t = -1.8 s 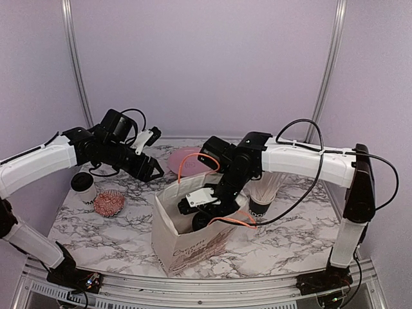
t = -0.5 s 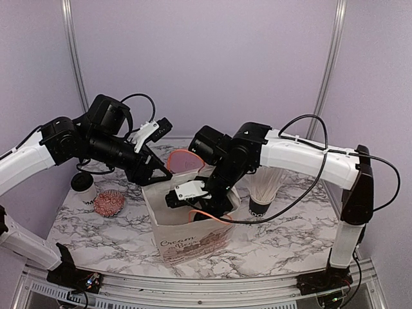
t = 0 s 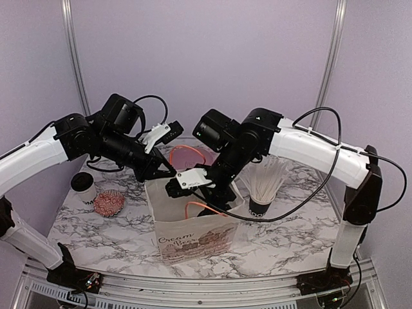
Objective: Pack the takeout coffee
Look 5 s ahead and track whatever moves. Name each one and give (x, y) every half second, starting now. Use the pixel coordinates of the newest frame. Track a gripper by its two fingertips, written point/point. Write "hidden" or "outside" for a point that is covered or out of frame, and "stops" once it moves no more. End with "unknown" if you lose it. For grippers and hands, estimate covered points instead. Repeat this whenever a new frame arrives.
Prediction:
paper bag with orange handles: (194, 216) (198, 225) (202, 233) (206, 244) (203, 233) (199, 212) (194, 197) stops
white coffee cup with black lid: (210, 222) (214, 226) (218, 230) (222, 237) hidden hidden hidden hidden hidden hidden hidden
robot's left gripper: (174, 173)/(174, 173) (173, 160)/(173, 160) (185, 187)/(185, 187) (193, 231)/(194, 233) (195, 237)/(195, 238) (180, 184)/(186, 195) (140, 138)/(159, 158) (68, 152)/(90, 153) (70, 170)/(90, 171) (70, 177)/(89, 176) (71, 179)/(89, 178)
robot's right gripper: (201, 222)/(187, 195) (209, 183)/(194, 149) (249, 142)/(244, 114) (264, 147)/(263, 124) (266, 150)/(267, 127) (267, 147)/(268, 124) (266, 148)/(267, 124) (263, 143)/(263, 119) (258, 145)/(255, 123) stops

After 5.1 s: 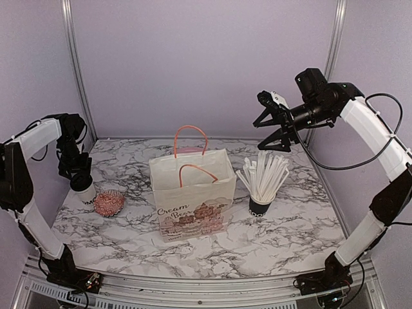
paper bag with orange handles: (192, 195) (192, 195) (192, 195) (192, 195) (192, 195) (193, 196) (195, 198) (201, 208) (203, 216) (197, 226) (192, 233)
white coffee cup with black lid: hidden hidden hidden hidden hidden hidden hidden (214, 211) (213, 216) (210, 221) (209, 223)
white coffee cup with black lid: (84, 189) (85, 189) (83, 182) (106, 144) (147, 136) (171, 160) (180, 180) hidden hidden (176, 220) (175, 221)
robot's left gripper: (71, 179)/(89, 178) (71, 180)/(90, 178) (74, 180)/(91, 179) (85, 136)/(104, 137) (108, 116)/(120, 119) (153, 146)/(171, 158) (167, 175)/(183, 195) (178, 199)/(192, 226) (163, 206)/(177, 233) (161, 208)/(172, 235) (169, 213)/(178, 240)
robot's right gripper: (259, 147)/(255, 126) (259, 147)/(255, 126) (260, 146)/(255, 125) (238, 156)/(228, 131) (221, 153)/(217, 132) (225, 149)/(222, 128) (228, 152)/(225, 130) (231, 161)/(227, 139) (224, 167)/(218, 146) (222, 190)/(210, 168) (222, 204)/(207, 183)

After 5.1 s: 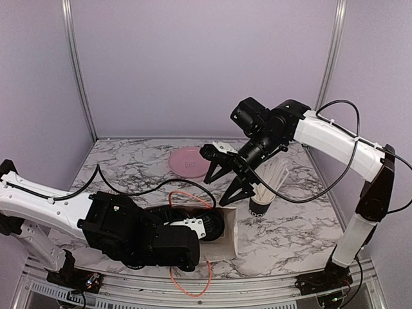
paper bag with orange handles: (192, 234) (189, 237) (181, 235) (179, 234) (178, 234) (177, 236) (175, 238) (173, 236) (172, 233) (178, 227) (179, 225)
white coffee cup with black lid: (209, 223) (208, 226) (205, 227) (203, 227) (203, 227) (202, 228) (201, 230) (200, 236) (198, 241) (200, 234) (201, 232)
white coffee cup with black lid: (175, 221) (172, 223) (167, 223) (166, 223) (165, 223) (164, 224) (162, 225) hidden hidden hidden hidden
brown cardboard cup carrier: (191, 225) (189, 226) hidden hidden hidden hidden hidden (182, 236) (179, 241) (182, 239) (183, 238)
robot's left gripper: (169, 213)/(177, 239) (164, 214)/(170, 240) (157, 213)/(163, 238) (156, 212)/(162, 237) (159, 211)/(165, 235) (161, 213)/(167, 237) (161, 215)/(166, 238) (161, 218)/(166, 242) (160, 223)/(165, 248) (165, 222)/(170, 245) (168, 220)/(174, 242)
robot's right gripper: (221, 204)/(206, 183) (192, 177)/(189, 159) (176, 186)/(182, 172) (178, 194)/(185, 180) (176, 201)/(183, 187) (175, 203)/(181, 190) (174, 206)/(180, 193) (173, 212)/(178, 199) (182, 202)/(187, 186) (208, 140)/(207, 121) (211, 143)/(207, 123)

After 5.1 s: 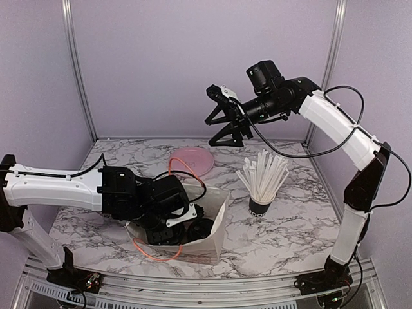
paper bag with orange handles: (179, 225) (177, 229) (175, 215) (178, 211) (173, 192) (170, 175) (169, 189) (179, 182) (176, 167) (169, 183) (171, 189)
white coffee cup with black lid: (201, 232) (200, 239) hidden hidden (177, 192) (174, 175) (168, 195) (179, 188) (174, 173) (167, 190) (168, 194)
robot's left gripper: (168, 220)/(174, 243) (171, 215)/(180, 244) (166, 184)/(180, 208) (172, 176)/(185, 198) (159, 146)/(176, 169) (151, 126)/(170, 144) (160, 153)/(177, 168) (159, 164)/(174, 178) (144, 128)/(163, 144) (148, 148)/(165, 164) (152, 165)/(166, 179)
robot's right gripper: (211, 144)/(207, 123) (214, 144)/(210, 124) (219, 136)/(217, 116) (221, 135)/(220, 115) (257, 122)/(263, 105) (275, 122)/(283, 107) (273, 124)/(280, 109) (272, 128)/(278, 114) (274, 119)/(284, 105) (274, 120)/(285, 106) (273, 122)/(283, 108)

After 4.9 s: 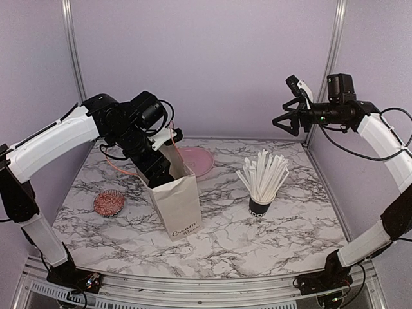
white paper-wrapped straw: (257, 185) (257, 185) (257, 185) (257, 185) (257, 185) (257, 185) (257, 185) (257, 185) (257, 185) (257, 185) (256, 168)
robot's left gripper: (152, 164)/(166, 178) (147, 161)/(161, 174) (141, 140)/(159, 152) (127, 113)/(149, 122) (119, 113)/(141, 120) (121, 115)/(143, 123) (122, 120)/(143, 129) (120, 120)/(142, 128) (120, 120)/(142, 129) (121, 122)/(143, 131) (116, 120)/(139, 128)
robot's right gripper: (273, 122)/(283, 108) (273, 123)/(282, 109) (273, 123)/(282, 109) (274, 132)/(279, 119) (256, 158)/(258, 148) (253, 163)/(254, 156) (253, 160)/(253, 159) (252, 162)/(252, 157) (251, 163)/(251, 158) (250, 162)/(250, 162) (264, 144)/(264, 144)

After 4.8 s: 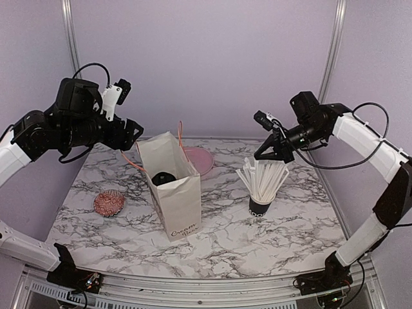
white paper-wrapped straw: (257, 182) (253, 147) (216, 146) (180, 148) (170, 159) (171, 169) stops
white paper-wrapped straw: (254, 186) (254, 186) (254, 186) (254, 186) (254, 186) (254, 186) (254, 186) (254, 186) (254, 186) (251, 169) (239, 152)
robot's left gripper: (120, 122)/(142, 130) (110, 113)/(134, 121) (99, 111)/(123, 116) (100, 119)/(124, 125) (99, 126)/(124, 134) (97, 131)/(122, 140) (99, 130)/(124, 139) (99, 131)/(124, 140) (100, 131)/(125, 140) (101, 131)/(126, 140) (99, 117)/(124, 123)
robot's right gripper: (255, 157)/(255, 157) (283, 102)/(283, 102) (230, 89)/(230, 89) (187, 81)/(187, 81) (176, 128)/(175, 116) (242, 171)/(245, 158) (240, 175)/(243, 163) (241, 169)/(244, 158) (248, 169)/(249, 165) (251, 164)/(251, 164) (275, 98)/(275, 98)

